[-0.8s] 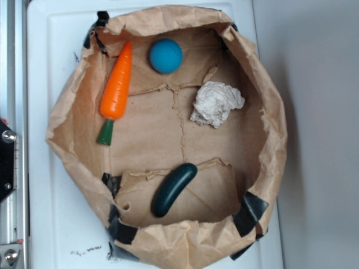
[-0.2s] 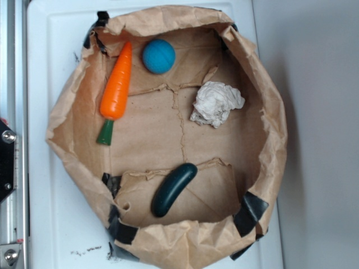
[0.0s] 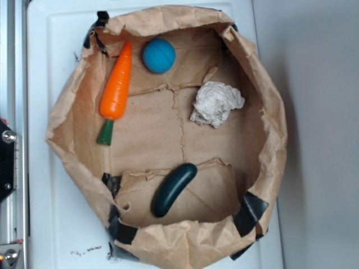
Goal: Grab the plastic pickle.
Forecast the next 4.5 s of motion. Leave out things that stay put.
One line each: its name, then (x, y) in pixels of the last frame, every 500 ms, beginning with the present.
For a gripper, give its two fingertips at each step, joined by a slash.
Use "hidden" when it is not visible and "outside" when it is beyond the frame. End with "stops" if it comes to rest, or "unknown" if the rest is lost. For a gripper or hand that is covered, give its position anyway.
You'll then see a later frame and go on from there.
black robot gripper: outside (81, 132)/(112, 216) (104, 128)/(135, 212) (115, 126)/(147, 210) (144, 122)/(178, 201) (161, 125)/(195, 199) (165, 130)/(199, 200) (160, 149)/(200, 205) (157, 160)/(198, 207) (155, 169)/(184, 201)

